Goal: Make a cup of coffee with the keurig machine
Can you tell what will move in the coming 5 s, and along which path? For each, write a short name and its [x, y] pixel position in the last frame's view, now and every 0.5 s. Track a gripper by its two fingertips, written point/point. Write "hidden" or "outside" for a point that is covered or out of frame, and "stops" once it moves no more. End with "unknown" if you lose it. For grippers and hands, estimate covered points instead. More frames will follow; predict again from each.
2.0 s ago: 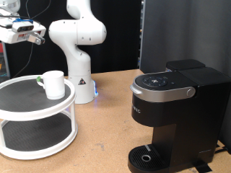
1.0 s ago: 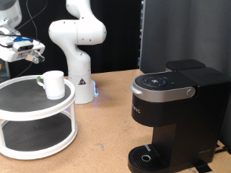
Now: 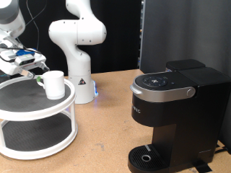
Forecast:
white mug with green-taped handle: [53, 85] [53, 85] [53, 85] [53, 85] [53, 85] [52, 80] [51, 71] [49, 63] [57, 62] [73, 70] [93, 79]
robot gripper: [33, 77]/[47, 71] [34, 82]/[47, 74] [36, 83]/[49, 75] [38, 84]/[49, 75] [40, 84]/[47, 77] [40, 78]/[43, 74] [39, 70]/[42, 66] [38, 61]/[40, 58] [45, 61]/[47, 58] [62, 69]/[64, 65] [81, 77]/[83, 74]

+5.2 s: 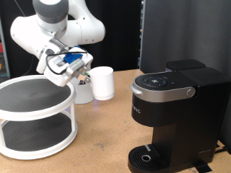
white mug with green-taped handle: [101, 83] [104, 86] [104, 91] [107, 101] [110, 111] [111, 117] [113, 122] [117, 124] [123, 125] [130, 130] [137, 136]
robot gripper: [89, 80]/[91, 77] [92, 83]/[94, 80] [93, 88]/[95, 85] [96, 98]/[98, 94] [99, 108]/[101, 104] [101, 113]/[103, 109] [103, 118]/[105, 114] [107, 120]/[109, 116] [112, 121]/[115, 117] [119, 125]/[121, 122] [126, 131]/[128, 127]

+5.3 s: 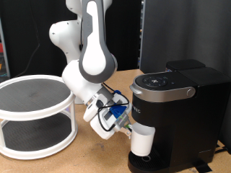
white mug with green-taped handle: [141, 139] [143, 143] [144, 146] stops
robot gripper: [130, 134]/[132, 130] [131, 138]/[134, 134] [132, 142]/[135, 139] [131, 145]/[137, 131] [127, 136]/[133, 120] [123, 123]/[129, 107] [119, 110]/[125, 94] [116, 97]/[121, 81] [114, 75]/[121, 63] [118, 57]/[127, 44] [127, 40]/[137, 24]

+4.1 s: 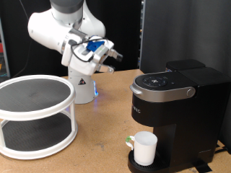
robot gripper: [113, 71]/[121, 59] [119, 54]/[129, 40] [131, 37]/[140, 18] [142, 39]/[148, 18] [143, 50]/[147, 33] [140, 60]/[139, 45] [134, 67]/[129, 54] [132, 61]/[122, 49] [143, 55]/[130, 47] [157, 52]/[142, 44] [172, 52]/[154, 43]

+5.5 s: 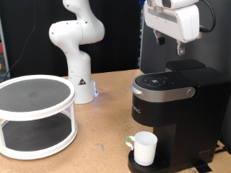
robot gripper: [180, 54]/[162, 44] [174, 63]/[156, 52] [166, 73]/[156, 66] [162, 79]/[157, 75] [160, 81]/[157, 79] [159, 82]/[156, 80] [156, 82]/[153, 80] [153, 83]/[151, 81] [152, 83]/[150, 81] stops

